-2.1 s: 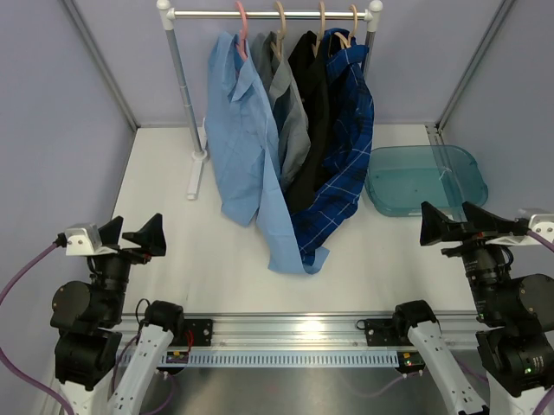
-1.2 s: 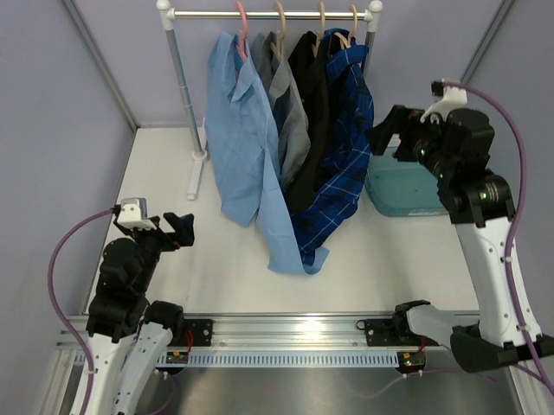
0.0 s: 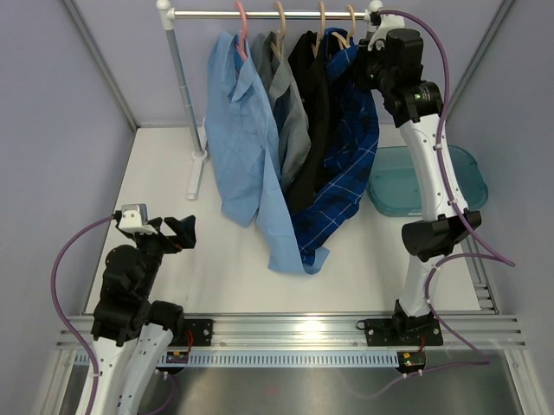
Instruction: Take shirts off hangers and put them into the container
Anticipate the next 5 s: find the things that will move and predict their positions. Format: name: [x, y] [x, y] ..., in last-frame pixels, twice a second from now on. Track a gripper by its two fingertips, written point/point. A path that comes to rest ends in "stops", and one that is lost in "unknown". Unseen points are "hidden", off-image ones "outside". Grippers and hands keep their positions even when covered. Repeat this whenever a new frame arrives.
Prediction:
blue plaid shirt: [343, 154] [357, 156] [362, 191] [371, 177] [376, 160] [347, 164] [276, 247] [271, 260] [268, 269] [267, 277] [267, 277]
beige hanger: [346, 50] [363, 59] [367, 136] [383, 124] [394, 113] [419, 146] [287, 157] [270, 172] [257, 187] [246, 200] [242, 199]
robot's left gripper: [162, 218]/[193, 215] [161, 218]/[193, 215] [172, 202]/[202, 202] [181, 174]/[211, 175] [173, 168]/[204, 169] [166, 176]/[198, 175] [147, 192]/[181, 191] [182, 174]/[210, 177] [229, 177]/[257, 184] [233, 175]/[258, 179] [243, 172]/[254, 175]
robot's right gripper: [349, 70]/[353, 70] [371, 84]/[376, 84] [376, 162]/[381, 162] [453, 150]/[459, 148] [423, 172]/[426, 165] [457, 198]/[460, 187] [322, 171]/[323, 167] [274, 207]/[276, 205] [266, 206]/[268, 205] [264, 205]/[266, 203] [262, 203]/[263, 202]

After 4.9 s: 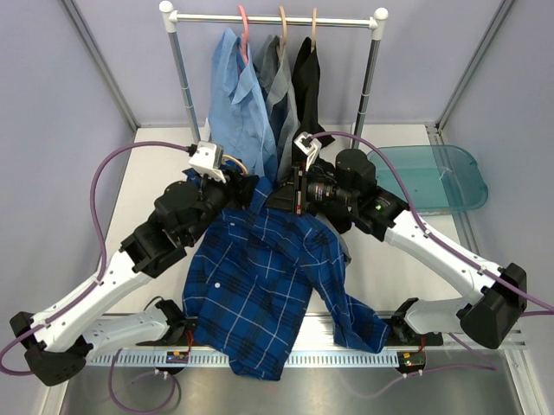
beige hanger: [242, 199] [242, 199] [237, 197] [235, 195] [235, 196] [237, 198] [236, 198] [221, 196] [231, 200] [231, 203] [238, 205]
robot's left gripper: [242, 172]/[256, 175] [244, 172]/[254, 176] [237, 167]/[246, 169] [240, 168]/[249, 169] [235, 170]/[244, 171] [238, 173]/[246, 174] [239, 174]/[245, 175] [220, 172]/[224, 172] [221, 181]/[225, 182] [207, 187]/[211, 188] [200, 186]/[204, 187]
robot's right gripper: [262, 203]/[263, 202] [264, 204]/[265, 203] [286, 198]/[296, 188] [261, 202]/[276, 199] [252, 203]/[253, 203] [274, 197]/[274, 197] [277, 204]/[277, 204] [291, 212]/[291, 212] [333, 201]/[333, 201] [341, 207]/[341, 207] [338, 228]/[338, 228]

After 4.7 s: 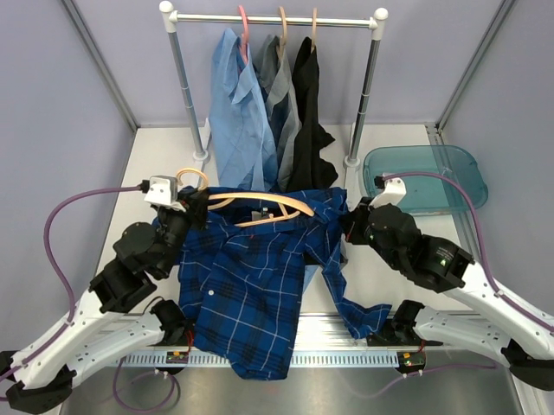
beige hanger: [231, 205] [244, 206] [255, 211] [261, 217] [264, 220] [273, 224] [288, 228] [325, 191] [372, 129] [372, 98] [367, 95]
robot's left gripper: [202, 187]/[206, 188] [217, 183]/[221, 184] [234, 183]/[238, 185] [249, 190]/[252, 192] [251, 189]/[254, 192] [229, 179]/[259, 198] [196, 186]/[231, 194] [165, 198]/[201, 195] [164, 203]/[200, 198] [167, 206]/[202, 203] [161, 208]/[197, 204]
robot's right gripper: [342, 218]/[342, 218] [326, 240]/[328, 240] [339, 236]/[365, 225] [292, 231]/[310, 209] [287, 227]/[291, 222] [294, 230]/[297, 226] [314, 241]/[317, 236] [349, 226]/[353, 221] [385, 166]/[392, 165] [389, 136]/[396, 136] [369, 148]/[375, 148]

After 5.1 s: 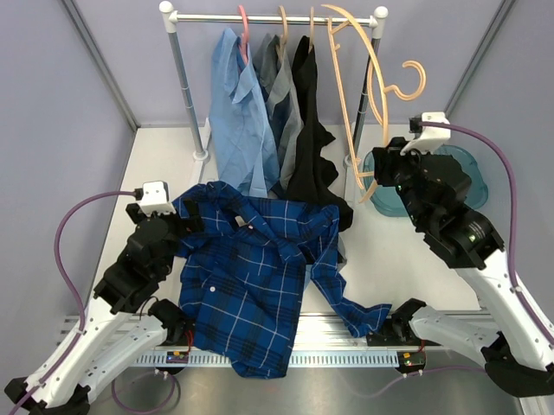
beige hanger: [367, 97] [377, 108] [360, 137] [354, 94] [355, 69] [348, 66] [342, 63] [338, 62] [340, 63] [342, 67] [344, 71]
robot's right gripper: [376, 148]/[382, 148] [385, 162]/[391, 161] [372, 168]/[378, 167] [368, 121]/[374, 120] [366, 98]/[372, 96] [363, 94]/[369, 92] [361, 93]/[366, 92] [361, 96]/[365, 95] [366, 86]/[369, 85] [363, 90]/[366, 89] [365, 98]/[369, 97]

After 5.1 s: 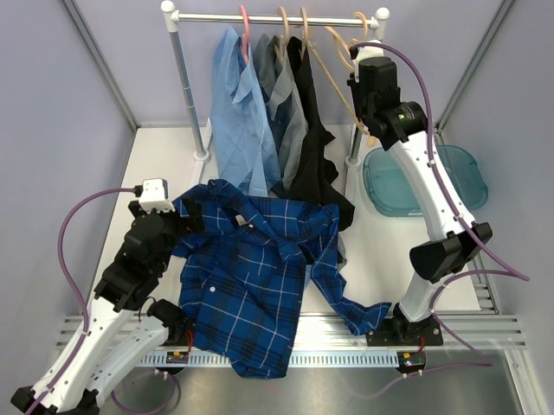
blue plaid shirt: [259, 275] [259, 275] [259, 275] [259, 275] [258, 280] [257, 282] [258, 281] [299, 255] [345, 237] [386, 228] [399, 211]
beige hanger: [345, 73] [360, 81] [361, 76] [364, 76] [364, 76] [364, 77] [362, 78] [362, 79] [360, 80] stops
robot's left gripper: [166, 207]/[198, 203] [165, 207]/[198, 203] [163, 207]/[197, 203] [157, 208]/[191, 204] [146, 212]/[180, 204] stops
robot's right gripper: [365, 100]/[372, 99] [352, 109]/[385, 102] [340, 160]/[375, 148] [254, 237]/[276, 213] [240, 251]/[259, 228] [246, 255]/[254, 246] [253, 249]/[253, 249] [317, 203]/[317, 203] [430, 166]/[430, 166] [458, 176]/[458, 176] [475, 150]/[475, 150]

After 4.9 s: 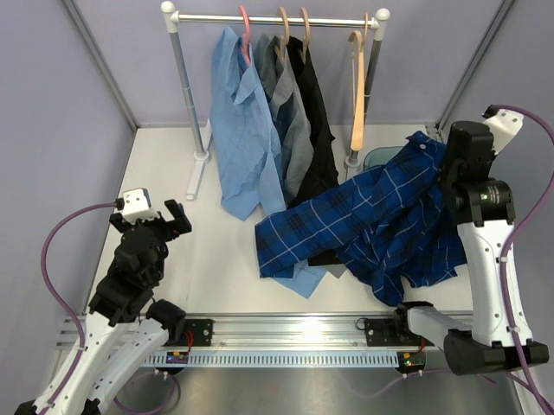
blue plaid shirt: [390, 220] [427, 184] [417, 190] [403, 207] [403, 207] [403, 207] [403, 207] [403, 207] [429, 198] [433, 197] [426, 198]
robot's right gripper: [465, 159]/[465, 159] [524, 97]/[524, 97] [464, 133]/[464, 133] [431, 189]/[431, 189] [441, 162]/[453, 179] [376, 181]/[399, 200] [351, 189]/[372, 208] [363, 198]/[363, 198] [458, 143]/[458, 143] [459, 151]/[459, 151] [429, 185]/[432, 188]

